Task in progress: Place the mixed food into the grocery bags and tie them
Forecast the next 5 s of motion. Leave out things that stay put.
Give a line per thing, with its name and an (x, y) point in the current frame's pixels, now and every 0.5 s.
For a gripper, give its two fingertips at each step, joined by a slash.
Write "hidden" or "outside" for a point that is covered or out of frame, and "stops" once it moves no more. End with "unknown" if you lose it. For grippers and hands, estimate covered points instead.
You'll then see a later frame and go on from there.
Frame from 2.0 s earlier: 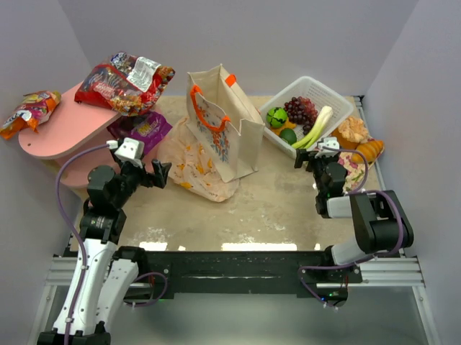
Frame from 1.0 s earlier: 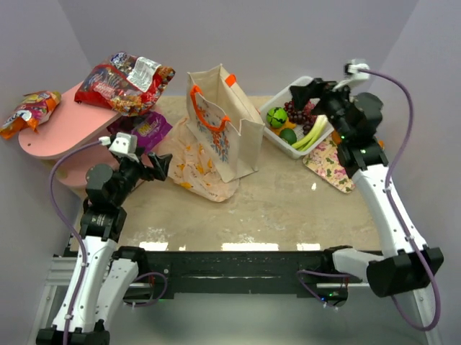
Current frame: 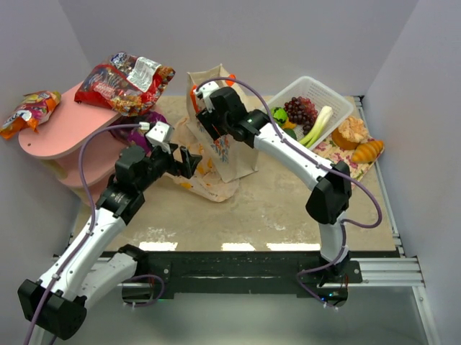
canvas tote bag with orange handles: (225, 124) (231, 117) (259, 99) (287, 142) (255, 152) (256, 161) (256, 161) (255, 163) (257, 167) (253, 169) (259, 159)
banana-print plastic bag: (197, 161) (197, 161) (200, 161) (200, 161) (199, 163) (193, 174) (191, 176) (189, 178) stops
robot's left gripper: (178, 145)/(201, 156) (177, 145)/(200, 156) (179, 145)/(201, 156) (204, 145)/(220, 152) (214, 148)/(228, 153) (219, 159)/(233, 160) (223, 161)/(232, 159) (232, 159)/(239, 157) (234, 164)/(234, 164) (232, 167)/(232, 167) (214, 158)/(214, 158)
robot's right gripper: (213, 127)/(229, 114) (225, 117)/(226, 116) (267, 93)/(269, 91) (271, 157)/(273, 155) (245, 171)/(247, 170) (241, 172)/(243, 171) (239, 174)/(242, 173) (234, 180)/(236, 179) (234, 158)/(259, 144) (254, 156)/(278, 145) (302, 146)/(303, 146)

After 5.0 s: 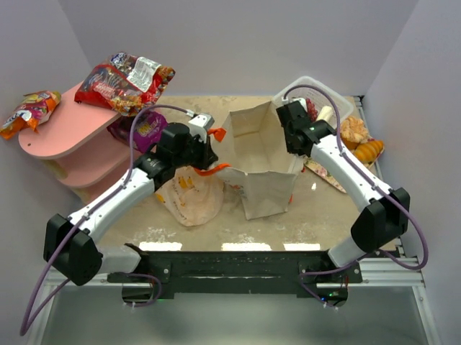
canvas tote bag with orange handles: (259, 159) (258, 170) (273, 172) stops
large red snack bag: (125, 84) (125, 84) (125, 84) (125, 84) (125, 84) (128, 86) (167, 105) (244, 140) (262, 153) (260, 172) (259, 175)
robot's left gripper: (216, 157)/(216, 157) (210, 166)/(210, 167) (195, 140)/(214, 155) (121, 61)/(160, 67) (90, 79)/(126, 75) (106, 92)/(126, 89) (135, 89)/(136, 89) (245, 126)/(246, 126) (259, 135)/(259, 136) (255, 121)/(275, 140) (132, 80)/(167, 85)
robot's right gripper: (300, 146)/(301, 146) (301, 154)/(309, 153) (288, 152)/(312, 148) (284, 150)/(311, 146) (285, 152)/(313, 147) (288, 151)/(316, 147) (290, 151)/(318, 147) (293, 142)/(322, 140) (305, 138)/(336, 139) (302, 143)/(332, 143) (299, 144)/(329, 143)

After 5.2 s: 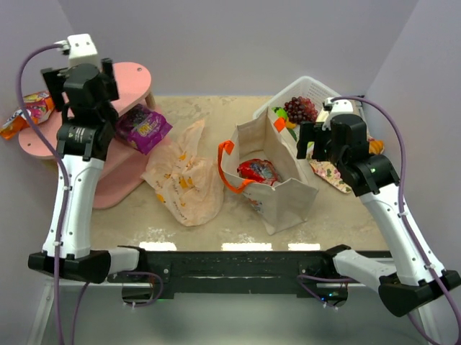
small orange snack bag: (30, 113) (31, 112) (31, 110) (117, 95) (211, 119) (251, 154) (249, 163) stops
purple snack bag: (140, 128) (140, 128) (140, 128) (140, 128) (140, 128) (140, 128) (140, 128) (141, 127) (143, 125) (151, 125) (207, 146)
robot's left gripper: (58, 88)/(96, 81) outside/(32, 106) (30, 113)/(42, 107) (115, 89)/(119, 89) (234, 115)/(237, 118) (230, 129)/(250, 145) (127, 135)/(157, 136) (119, 140)/(146, 139) (128, 134)/(153, 133) (141, 131)/(141, 131) (199, 154)/(199, 154)

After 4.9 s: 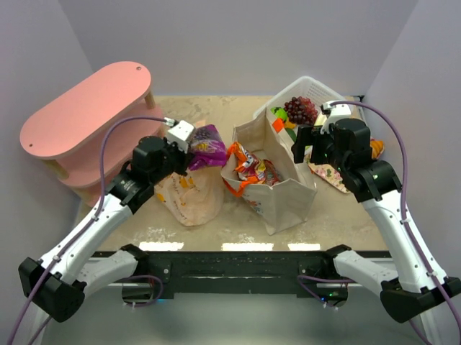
canvas tote bag with orange handles: (270, 172) (271, 172) (273, 172) (271, 172) (271, 172) (270, 172) (267, 170) (259, 163) (245, 144) (232, 124) (226, 113)
large red snack bag: (261, 175) (261, 175) hidden (261, 175) (261, 175) (261, 175) (260, 174) (254, 167) (241, 149) (229, 128) hidden
small orange snack bag: (249, 164) (249, 165) (248, 166) (247, 167) (247, 167) (247, 166) (245, 165) (239, 158) (226, 139) (216, 117) (210, 106)
purple snack bag: (202, 147) (245, 135) (271, 162) (282, 175) (282, 175) (280, 177) (275, 181) (267, 177) hidden hidden hidden
robot's left gripper: (193, 152)/(193, 152) (235, 140)/(235, 140) (249, 149)/(262, 166) (197, 144)/(221, 156) (209, 170)/(230, 178) (227, 170)/(227, 170) (232, 154)/(232, 154) (223, 153)/(223, 153) (209, 129)/(209, 129) (198, 106)/(198, 106) (194, 91)/(194, 91)
robot's right gripper: (293, 147)/(322, 144) (293, 147)/(321, 144) (294, 147)/(322, 145) (292, 150)/(320, 147) (297, 155)/(325, 153) (309, 158)/(309, 158) (300, 153)/(301, 153) (286, 152)/(287, 152) (264, 132)/(265, 132) (248, 109)/(248, 109) (239, 97)/(239, 97)

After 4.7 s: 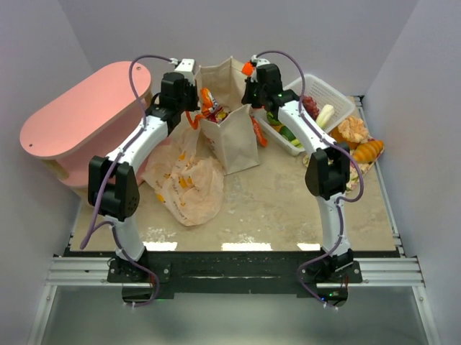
banana-print plastic bag: (186, 179) (186, 179) (186, 179) (187, 180) (190, 183) (193, 186) (210, 198) (225, 208) (224, 210) (226, 205) (229, 201)
small orange snack bag: (213, 107) (207, 104) (205, 102) stops
robot's left gripper: (197, 98)/(197, 98) (189, 88)/(202, 89) (175, 86)/(201, 91) (157, 114)/(185, 119) (160, 116)/(187, 121) (164, 118)/(190, 124) (192, 146)/(213, 155) (187, 148)/(209, 151) (192, 150)/(211, 150) (202, 153)/(202, 153) (202, 142)/(202, 142)
robot's right gripper: (243, 101)/(243, 101) (231, 96)/(245, 95) (229, 97)/(254, 88) (189, 185)/(210, 173) (187, 176)/(210, 169) (206, 175)/(206, 175) (235, 189)/(235, 189) (243, 192)/(243, 192) (241, 196)/(241, 196) (240, 198)/(241, 198) (245, 199)/(261, 187)

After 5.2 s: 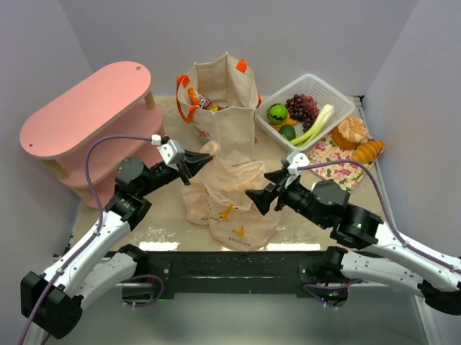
banana-print plastic bag: (230, 203) (230, 211) (229, 210) (226, 206) (236, 188) (230, 192) (224, 197) (220, 198) stops
small green toy watermelon: (277, 114) (277, 114) (277, 114) (277, 114) (277, 114) (277, 114) (277, 114) (277, 114) (277, 114) (278, 114) (285, 119)
robot's left gripper: (212, 156)/(212, 156) (210, 159)/(210, 159) (209, 160)/(209, 160) (202, 156)/(202, 156) (189, 149)/(189, 149) (188, 157)/(188, 157) stops
robot's right gripper: (245, 191)/(262, 175) (234, 197)/(245, 182) (241, 203)/(253, 183) (256, 184)/(257, 183) (255, 144)/(255, 144) (265, 148)/(273, 149) (251, 148)/(276, 144) (267, 122)/(294, 121) (272, 117)/(294, 119) (266, 115)/(287, 117) (278, 119)/(296, 120)

